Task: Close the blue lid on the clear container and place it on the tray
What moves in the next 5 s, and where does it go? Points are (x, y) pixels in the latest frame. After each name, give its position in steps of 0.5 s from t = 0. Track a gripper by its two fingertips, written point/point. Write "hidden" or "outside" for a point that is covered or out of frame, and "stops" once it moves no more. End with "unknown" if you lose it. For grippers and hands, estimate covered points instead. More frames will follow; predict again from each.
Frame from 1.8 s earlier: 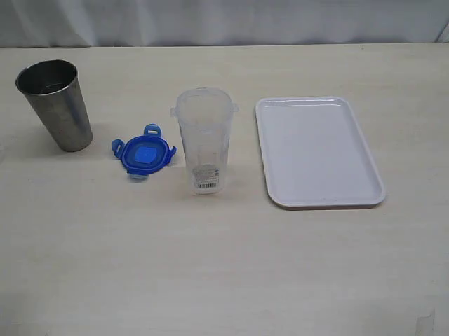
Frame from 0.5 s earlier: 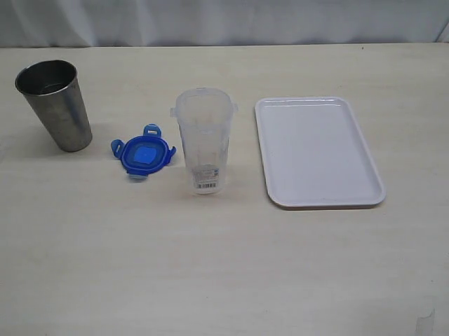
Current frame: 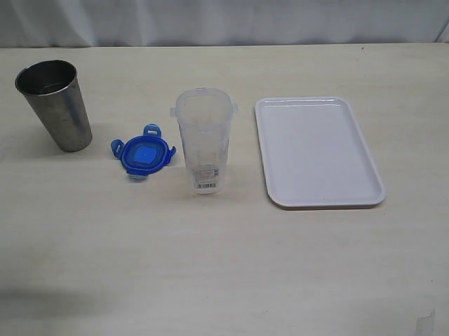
robot's left gripper: outside outside/(31, 118) (7, 125)/(68, 132) (26, 104)/(82, 111) (32, 88)/(86, 94) (33, 85)/(86, 91) (33, 85)/(87, 92) (43, 94)/(94, 101) (43, 93)/(94, 100) (43, 93)/(94, 100) (51, 94)/(89, 100)

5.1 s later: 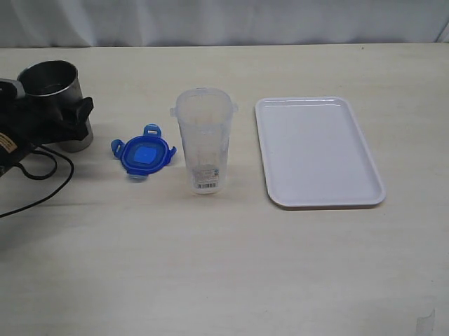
stainless steel cup: (58, 105) (64, 106) (68, 106) (88, 96) (107, 87) (124, 68) (147, 54) (167, 46) (168, 40) (176, 42) (181, 43)
robot's left gripper: (54, 95)/(92, 101) (61, 96)/(98, 103) (65, 93)/(101, 100) (70, 85)/(106, 92) (104, 76)/(139, 88) (121, 57)/(155, 68) (149, 36)/(184, 49) (166, 37)/(201, 54) (168, 21)/(203, 44) (178, 30)/(207, 64) (185, 21)/(213, 60)

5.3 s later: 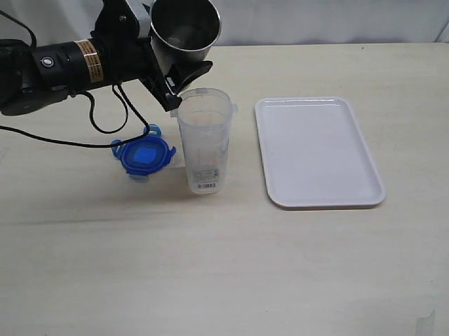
robot's left gripper: (185, 20)/(212, 62) (185, 19)/(210, 64) (186, 18)/(207, 66) (185, 13)/(206, 64) (186, 13)/(206, 63) (186, 12)/(206, 63) (187, 11)/(207, 62) (186, 6)/(205, 60) (183, 8)/(200, 62) stops

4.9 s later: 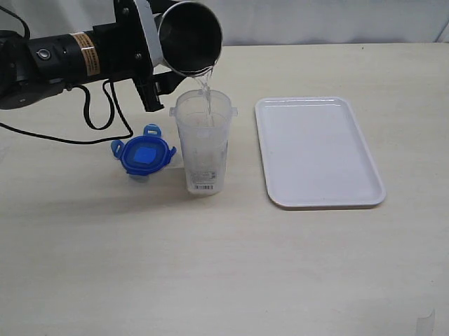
stainless steel cup: (186, 38) (185, 42) (184, 47) (182, 47) (181, 43) (180, 41) (180, 48) (173, 52) (134, 43) (95, 35) (95, 48)
robot's left gripper: (185, 7)/(198, 63) (183, 12)/(192, 67) (183, 14)/(189, 69) (182, 15)/(188, 69) (180, 16)/(190, 69) (176, 18)/(191, 70) (178, 21)/(182, 74) (177, 21)/(183, 74) (158, 12)/(191, 48) (89, 21)/(125, 28) (91, 40)/(124, 46)

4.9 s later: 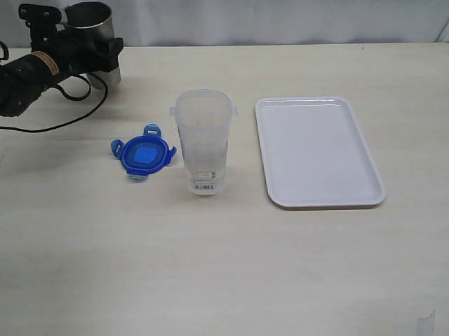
stainless steel cup: (95, 45) (98, 56) stops
robot's left gripper: (89, 34)/(122, 40) (93, 46)/(126, 54) (95, 49)/(127, 55) (90, 55)/(127, 61) (92, 70)/(128, 75) (95, 73)/(130, 83) (75, 77)/(114, 88) (8, 65)/(62, 77) outside/(20, 50) (25, 102)/(88, 108) (74, 154)/(111, 155)

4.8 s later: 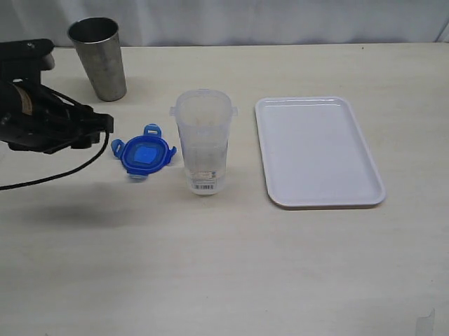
blue lid with clips: (145, 153) (145, 153) (145, 153) (145, 153) (145, 154) (145, 154) (145, 154) (142, 154) (141, 154) (148, 130) (158, 88)
robot's left gripper: (60, 138)/(100, 136) (99, 142)/(132, 144) (104, 140)/(128, 142) (108, 139)/(129, 141) (111, 141)/(131, 143) (105, 138)/(127, 141) (102, 142)/(124, 145) (110, 144)/(119, 146) (117, 149)/(126, 150) (116, 145)/(118, 145) (104, 76)/(106, 76)

